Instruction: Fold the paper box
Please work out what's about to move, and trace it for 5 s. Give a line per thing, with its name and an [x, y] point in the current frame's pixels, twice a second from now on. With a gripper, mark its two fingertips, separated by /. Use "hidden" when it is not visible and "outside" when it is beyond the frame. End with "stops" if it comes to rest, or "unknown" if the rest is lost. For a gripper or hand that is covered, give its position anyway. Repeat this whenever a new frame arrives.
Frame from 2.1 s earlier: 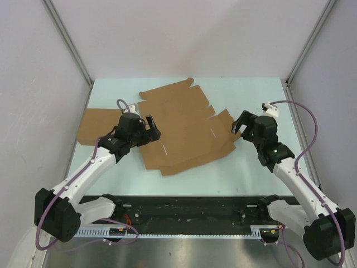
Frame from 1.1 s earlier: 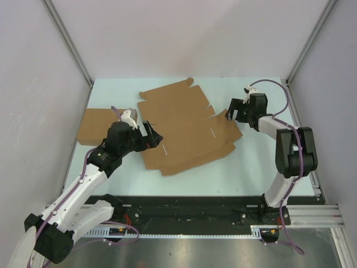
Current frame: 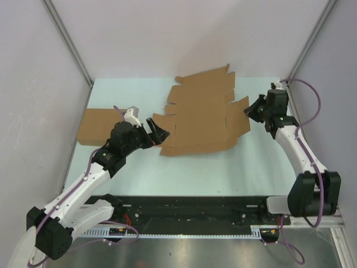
flat brown cardboard box blank: [203, 113] [215, 121] [214, 125] [216, 126] [220, 114] [223, 99] [226, 113] [222, 140] [204, 145] [197, 146] [197, 146]
robot's left gripper: [154, 137]/[169, 133] [175, 163]/[186, 158] [189, 163]/[200, 156] [195, 161]/[201, 155] [198, 143]/[198, 143] [185, 93]/[185, 93] [206, 122]/[206, 122] [193, 101]/[193, 101] [168, 89]/[172, 86] [140, 107]/[153, 98] [142, 168]/[153, 153]
robot's right gripper: [246, 111]/[246, 111] [254, 135]/[254, 135] [247, 134]/[257, 144] [248, 133]/[258, 141] [253, 125]/[265, 132] [265, 109]/[278, 115] [273, 106]/[288, 111] [274, 106]/[289, 111] [260, 109]/[276, 113] [234, 112]/[249, 115] [225, 112]/[239, 114]

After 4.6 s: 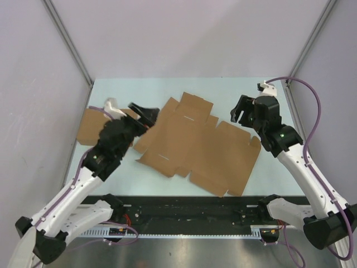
flat brown cardboard box blank: [197, 146] [197, 146] [197, 146] [205, 146] [211, 148] [210, 151] [209, 152] [209, 152] [206, 151] [198, 148] [194, 142]
robot's left gripper: [145, 118]/[157, 108] [139, 173]/[149, 157] [146, 175]/[157, 160] [153, 158]/[153, 158] [172, 105]/[172, 105] [172, 120]/[172, 120] [147, 97]/[165, 97] [170, 150]/[187, 149] [177, 163]/[193, 164] [172, 159]/[188, 158] [168, 134]/[185, 131]
robot's right gripper: [232, 112]/[247, 115] [224, 112]/[238, 115] [220, 115]/[234, 116] [232, 110]/[246, 113] [241, 112]/[256, 115] [240, 116]/[256, 119] [245, 116]/[264, 121] [253, 122]/[268, 130] [251, 130]/[257, 133] [245, 142]/[247, 143] [245, 110]/[257, 118]

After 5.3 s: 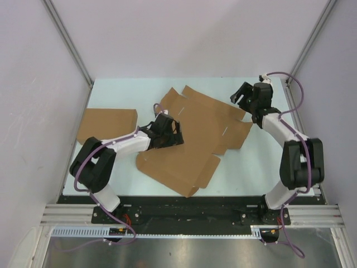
flat brown cardboard box blank: [192, 140] [197, 139] [199, 143] [199, 145] [199, 145] [197, 148] stops
robot's left gripper: [167, 145]/[183, 141] [170, 152]/[184, 148] [180, 159]/[195, 154] [164, 149]/[181, 145] [168, 93]/[181, 87] [173, 95]/[185, 91] [176, 95]/[182, 93] [174, 96]/[183, 92] [179, 99]/[184, 97] [188, 99]/[189, 99] [192, 104]/[195, 104]
robot's right gripper: [232, 97]/[243, 103] [220, 89]/[234, 91] [222, 91]/[235, 94] [208, 126]/[220, 127] [213, 133]/[219, 134] [212, 139]/[218, 139] stops

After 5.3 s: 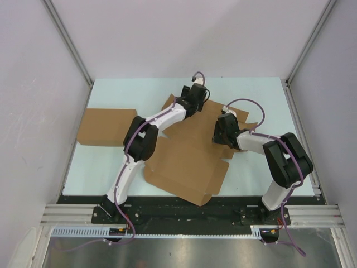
robot's left gripper: [185, 101]/[197, 104] [155, 114]/[170, 113] [158, 136]/[169, 134] [163, 132]/[169, 131] [169, 130]/[169, 130] [174, 136]/[174, 136] [175, 141]/[175, 141] [169, 130]/[181, 136] [173, 140]/[186, 142] [177, 159]/[188, 160] [169, 165]/[179, 164]
robot's right gripper: [213, 139]/[217, 140] [213, 139]/[217, 140] [211, 141]/[215, 141] [211, 141]/[215, 141] [210, 141]/[214, 141] [210, 141]/[214, 141] [210, 141]/[214, 142] [210, 129]/[223, 130] [218, 103]/[230, 102] [211, 95]/[220, 92] [198, 89]/[205, 85]

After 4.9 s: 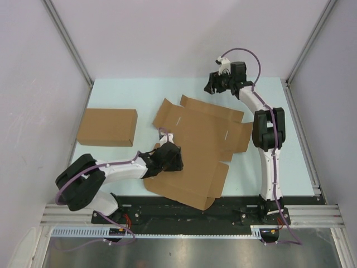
flat brown cardboard box blank: [196, 151] [193, 152] [193, 152] [194, 153] [194, 154] [192, 155] [190, 156] [193, 159] [197, 163] [198, 165] [199, 167]
robot's left gripper: [172, 164]/[182, 164] [169, 165]/[179, 164] [169, 166]/[178, 165] [169, 166]/[179, 165] [169, 165]/[179, 164] [166, 159]/[177, 159] [156, 137]/[169, 135] [141, 118]/[154, 112] [149, 114]/[162, 107] [169, 113]/[175, 111] [173, 111]/[180, 112]
robot's right gripper: [205, 90]/[212, 86] [191, 99]/[198, 95] [195, 101]/[203, 97] [189, 108]/[194, 104] [191, 108]/[192, 107] [194, 102]/[194, 102] [200, 102]/[200, 102] [207, 107]/[207, 107] [212, 114]/[212, 114] [212, 117]/[212, 117] [209, 119]/[209, 119]

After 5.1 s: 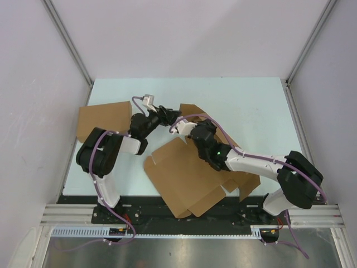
robot's left gripper: [173, 109]/[181, 111] [182, 113]/[184, 114] [182, 123]/[182, 123] [179, 130]/[179, 130] [180, 132]/[180, 132] [182, 135]/[182, 135] [185, 138]/[185, 138] stops
robot's right gripper: [208, 119]/[208, 119] [207, 119]/[207, 119] [206, 120]/[206, 120] [201, 123]/[201, 123] [200, 125]/[200, 125] [200, 125]/[201, 125] [201, 126]/[201, 126] [198, 129]/[200, 126] [198, 125]/[200, 124] [198, 127]/[199, 126] [194, 134]/[198, 129]

